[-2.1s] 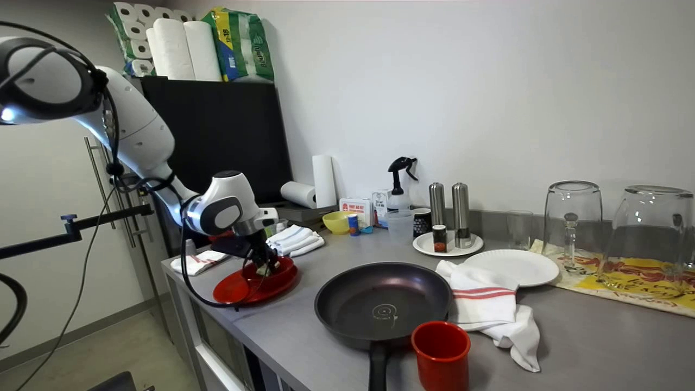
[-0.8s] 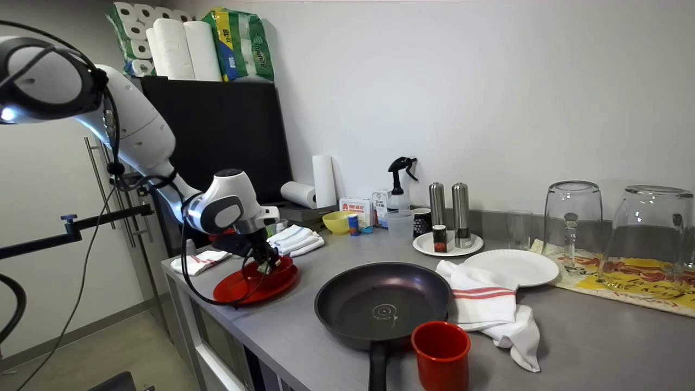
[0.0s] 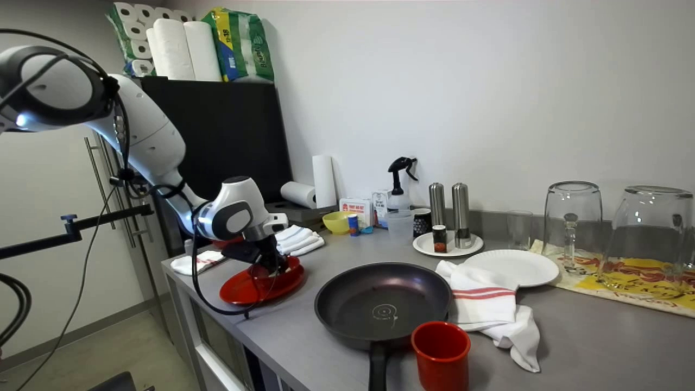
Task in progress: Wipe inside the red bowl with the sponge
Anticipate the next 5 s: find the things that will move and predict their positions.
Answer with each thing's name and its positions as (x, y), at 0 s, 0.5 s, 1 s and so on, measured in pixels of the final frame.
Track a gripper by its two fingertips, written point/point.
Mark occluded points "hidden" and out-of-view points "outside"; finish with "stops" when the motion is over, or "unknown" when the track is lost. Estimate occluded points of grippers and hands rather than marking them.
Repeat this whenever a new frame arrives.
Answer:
yellow-green sponge: (277, 272) (282, 274) (288, 274) (291, 274) (295, 273) (304, 271) (306, 271) (292, 275) (268, 277) (254, 280) (255, 279)
red bowl: (275, 273) (280, 274) (285, 275) (286, 276) (287, 276) (291, 274) (295, 274) (288, 277) (269, 282) (257, 284) (256, 285)
red plate: (262, 285) (267, 286) (271, 288) (271, 288) (273, 288) (278, 287) (282, 287) (282, 287) (281, 287) (272, 288) (271, 288)
gripper: (284, 279)/(274, 276) (290, 279)/(279, 279) (294, 279)/(283, 282) (299, 277)/(288, 283) (304, 274)/(294, 282) (311, 270)/(302, 279) (316, 267)/(307, 276) (305, 281)/(295, 287) (281, 288)/(269, 288) (263, 291)/(252, 287) (265, 288)/(255, 283)

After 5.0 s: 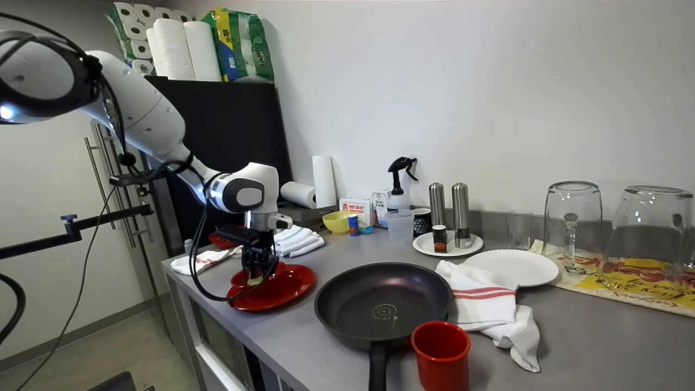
yellow-green sponge: (255, 279) (257, 282) (267, 278) (282, 272) (297, 264) (302, 264) (303, 267) (304, 269) (303, 271) (300, 271) (294, 273)
red bowl: (256, 285) (256, 286) (263, 282) (275, 277) (286, 274) stops
gripper: (265, 288)/(255, 283) (267, 291)/(257, 286) (275, 287)/(265, 283) (290, 278)/(279, 274) (305, 262)/(295, 260) (307, 264)/(296, 261) (306, 268)/(296, 264) (309, 276)/(299, 273) (308, 278)/(298, 275) (305, 276)/(295, 274) (300, 277)/(290, 275)

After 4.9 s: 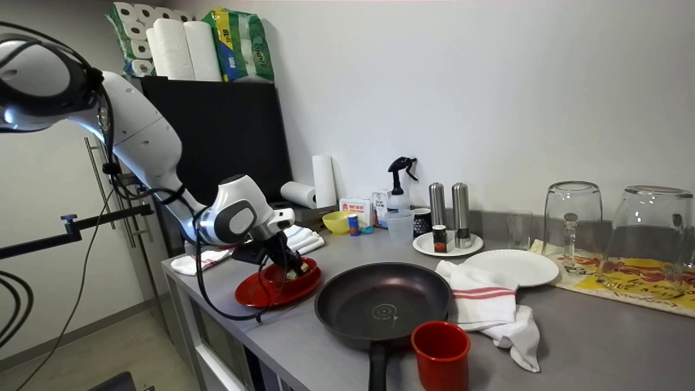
yellow-green sponge: (296, 273) (282, 278) (274, 280) (276, 282) (282, 283) (296, 279) (298, 278) (294, 278) (276, 282) (265, 286) (274, 286)
red bowl: (290, 275) (282, 277) (269, 282) (272, 284) (277, 284) (289, 281) (291, 280) (290, 279) (269, 287) (260, 290) (269, 289)
gripper: (302, 276)/(292, 274) (286, 286)/(276, 283) (277, 289)/(268, 285) (274, 291)/(264, 286) (291, 294)/(280, 292) (308, 288)/(295, 290) (311, 281)/(299, 286) (301, 278)/(289, 282) (285, 287)/(272, 289) (275, 293)/(262, 292) (287, 296)/(275, 295)

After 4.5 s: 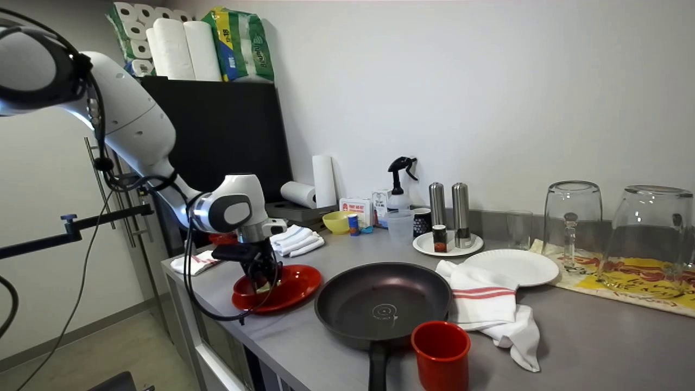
yellow-green sponge: (264, 287) (275, 286) (288, 285) (291, 278) (288, 281) (284, 284) (282, 290) (280, 294) (284, 285) (289, 276) (293, 270)
red bowl: (260, 290) (269, 289) (279, 288) (287, 281) (287, 280) (283, 283) (281, 288) (279, 293) (281, 288) (284, 282) (286, 278)
gripper: (275, 294)/(262, 292) (288, 296)/(276, 295) (297, 291)/(284, 291) (299, 277)/(287, 278) (296, 285)/(284, 285) (291, 292)/(280, 290) (291, 296)/(279, 295) (290, 300)/(277, 302) (290, 298)/(277, 300) (291, 283)/(280, 282) (302, 270)/(292, 268)

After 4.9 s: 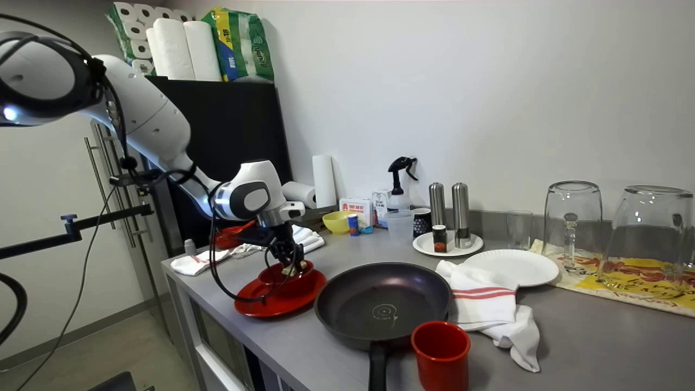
yellow-green sponge: (292, 269) (295, 271) (297, 273) (298, 274) (297, 276) (295, 278) (294, 279) (291, 279) (287, 282) (282, 286) (276, 287)
gripper: (299, 273)/(289, 271) (308, 267)/(298, 264) (307, 276)/(297, 273) (305, 287)/(294, 284) (303, 291)/(293, 287) (301, 291)/(291, 287) (299, 284)/(289, 281) (295, 285)/(285, 281) (290, 292)/(280, 288) (287, 296)/(277, 292) (280, 294)/(271, 290)

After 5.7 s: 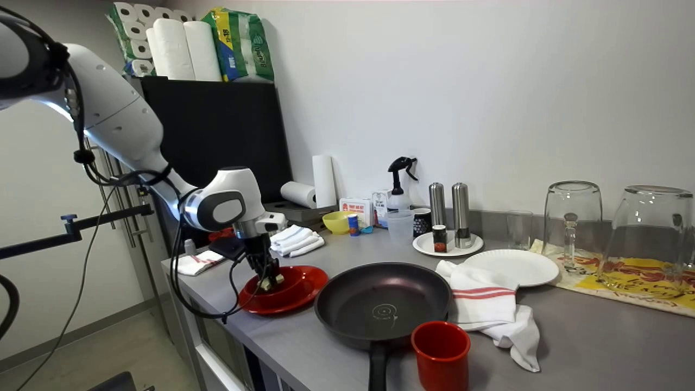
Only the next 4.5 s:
yellow-green sponge: (271, 282) (283, 272) (290, 274) (299, 278) (306, 279) (313, 281) (317, 281) stops
red bowl: (277, 285) (277, 285) (280, 282) (289, 279) (299, 279) (304, 281) stops
gripper: (275, 287)/(265, 283) (286, 277)/(276, 273) (293, 279)/(283, 275) (304, 287)/(295, 283) (311, 291)/(302, 286) (320, 293)/(310, 289) (324, 286)/(312, 285) (326, 277)/(314, 279) (327, 282)/(315, 284) (325, 285)/(313, 286)

